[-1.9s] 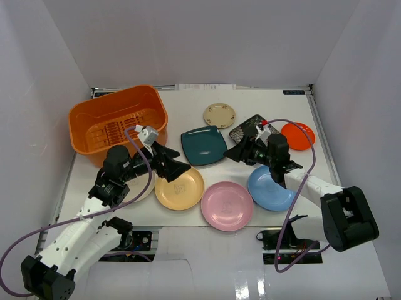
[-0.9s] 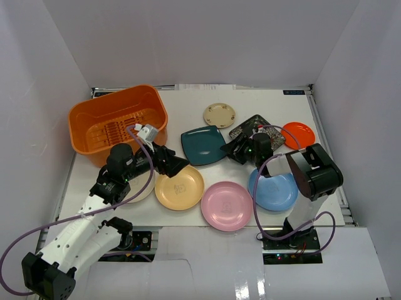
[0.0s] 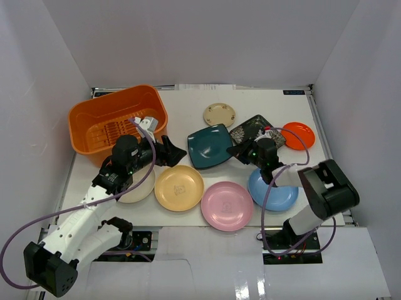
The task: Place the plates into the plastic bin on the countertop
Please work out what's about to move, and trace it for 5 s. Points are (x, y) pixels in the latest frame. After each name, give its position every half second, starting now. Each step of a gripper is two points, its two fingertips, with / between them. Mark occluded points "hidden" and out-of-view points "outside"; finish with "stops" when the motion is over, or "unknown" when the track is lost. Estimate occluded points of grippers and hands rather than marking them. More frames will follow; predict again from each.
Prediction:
teal square plate: (211, 147) (209, 137) (207, 135) (176, 113) (122, 99) (122, 111) (122, 121) (124, 122) (127, 123) stops
robot's left gripper: (171, 148)/(186, 152) (176, 146)/(190, 146) (190, 138)/(191, 138) (181, 118)/(182, 118) (110, 109)/(111, 107) (108, 114)/(109, 113) (111, 123)/(112, 121) (107, 125)/(114, 109) (104, 118)/(115, 103) (167, 123)/(181, 123) (189, 142)/(200, 152)
robot's right gripper: (227, 149)/(227, 149) (233, 135)/(233, 135) (228, 138)/(228, 138) (229, 139)/(232, 142) (231, 148)/(239, 148) (228, 155)/(237, 153) (227, 157)/(237, 156) (230, 158)/(241, 159) (246, 150)/(251, 152) (268, 147)/(275, 154) (280, 145)/(287, 154)

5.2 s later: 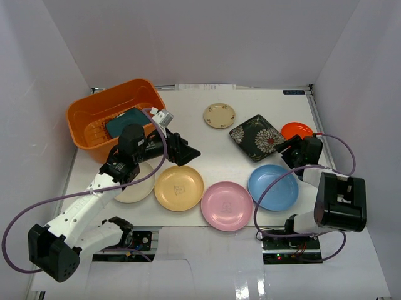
black floral square plate: (257, 137) (255, 137) (253, 134) (233, 140) (218, 150) (204, 142) (145, 94) (125, 105) (125, 114) (124, 118) (126, 122)
robot's left gripper: (189, 142)/(200, 152) (189, 143)/(201, 151) (190, 143)/(203, 150) (193, 140)/(207, 144) (200, 145)/(203, 146) (191, 140)/(192, 140) (130, 101)/(130, 101) (112, 112)/(113, 112) (110, 117)/(110, 117) (110, 122)/(110, 122) (106, 130)/(112, 124)
robot's right gripper: (276, 146)/(283, 155) (270, 144)/(272, 147) (276, 136)/(276, 137) (252, 141)/(252, 141) (239, 148)/(239, 148) (236, 145)/(241, 148) (235, 154)/(242, 155) (226, 165)/(234, 163) (220, 170)/(228, 168) (218, 172)/(227, 169) (217, 173)/(226, 170)

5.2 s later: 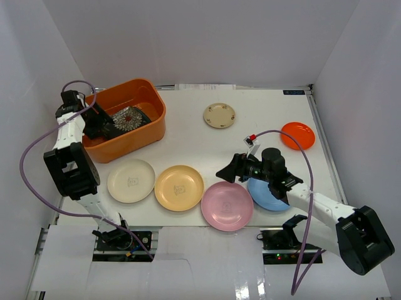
cream round plate: (131, 181) (131, 181) (131, 181) (131, 181) (131, 181) (131, 181) (129, 182) (125, 177) (142, 151) (116, 96) (111, 109)
blue round plate: (273, 187) (273, 187) (273, 187) (273, 187) (273, 187) (270, 180) (266, 169) (262, 166) (261, 166) (258, 166) (255, 165)
robot's left gripper: (102, 134)/(114, 122) (97, 113)/(113, 101) (126, 133)/(136, 129) (148, 164)/(160, 160) (144, 168)/(157, 163) (147, 171)/(160, 166) (145, 168)/(150, 167) (144, 166)/(144, 166) (167, 135)/(167, 135) (141, 90)/(141, 90) (131, 98)/(131, 98)
robot's right gripper: (216, 174)/(226, 171) (214, 173)/(223, 171) (223, 175)/(229, 173) (240, 170)/(254, 170) (243, 171)/(252, 171) (245, 172)/(247, 172) (242, 169)/(243, 169) (240, 166)/(240, 166) (240, 166)/(240, 166) (237, 167)/(237, 167) (234, 167)/(234, 167)

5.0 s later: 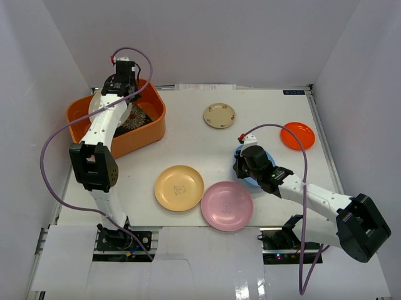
cream round plate: (110, 108) (117, 117) (123, 120) (128, 122) (128, 122) (128, 122) hidden hidden hidden hidden hidden
blue round plate: (255, 165) (252, 164) (234, 141) (209, 114) (158, 86) (131, 97) (126, 117) (128, 122) stops
robot's left gripper: (130, 97)/(130, 97) (137, 108)/(137, 108) (134, 113)/(151, 108) (128, 89)/(147, 86) (120, 105)/(139, 119) (130, 117)/(149, 129) (137, 115)/(157, 122) (127, 130)/(147, 128) (149, 172)/(165, 166) (148, 196)/(162, 188) (156, 193)/(158, 191)
robot's right gripper: (234, 167)/(234, 167) (232, 165)/(232, 165) (224, 154)/(224, 154) (193, 115)/(193, 115) (136, 89)/(136, 89) (120, 114)/(120, 114) (113, 126)/(119, 116) (136, 123)/(144, 115) (194, 180)/(200, 176) (207, 217)/(215, 207) (211, 223)/(217, 215)

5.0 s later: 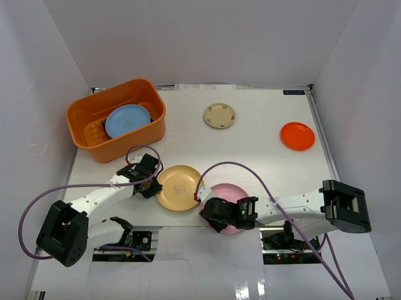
yellow round plate: (180, 187) (179, 178) (160, 128) (126, 107) (119, 114) (127, 121) (127, 121) (127, 121) hidden hidden hidden
pink round plate: (226, 208) (226, 209) (226, 205) (224, 198) (201, 166) (162, 117) (130, 98) (126, 107) (127, 121) stops
robot's left gripper: (155, 193)/(159, 191) (156, 185)/(157, 184) (150, 133)/(152, 133) (105, 119)/(106, 118) (101, 132)/(105, 127) (98, 116)/(109, 99) (81, 45)/(95, 32) (113, 57)/(121, 48) (118, 58)/(128, 50) (197, 99)/(209, 92) (208, 130)/(218, 121)
robot's right gripper: (211, 223)/(217, 215) (206, 221)/(215, 209) (207, 226)/(210, 221) (208, 214)/(209, 214) (188, 197)/(188, 197) (145, 133)/(145, 133) (120, 112)/(120, 112) (116, 121)/(117, 120) (121, 122)/(129, 110) (256, 99)/(256, 99) (306, 140)/(310, 148)

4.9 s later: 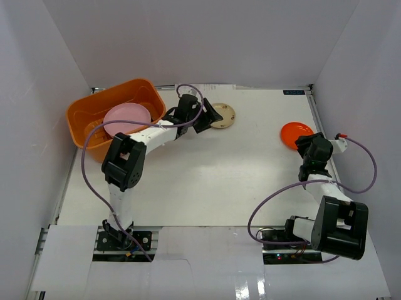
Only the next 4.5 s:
small beige patterned plate: (219, 116) (219, 116) (222, 113) (218, 92) (127, 106) (125, 121) (126, 121) (126, 121) (128, 121) (130, 122)
small red-orange plate: (298, 136) (298, 136) (297, 135) (294, 130) (263, 101) (181, 86) (135, 97) (124, 109) (131, 116) (133, 118)
robot's left gripper: (210, 126)/(221, 118) (205, 126)/(212, 119) (208, 119)/(208, 119) (199, 95)/(199, 95) (109, 115)/(109, 115) (105, 135)/(114, 122) (93, 95)/(106, 79) (118, 77)/(133, 66) (119, 80)/(134, 70) (120, 87)/(136, 82)
robot's right gripper: (301, 136)/(305, 144) (306, 146)/(308, 154) (300, 145)/(301, 150) (297, 143)/(297, 143) (271, 113)/(271, 113) (194, 90)/(194, 90) (150, 98)/(150, 98) (133, 110)/(136, 110) (133, 112)/(145, 110) (169, 107)/(169, 107)

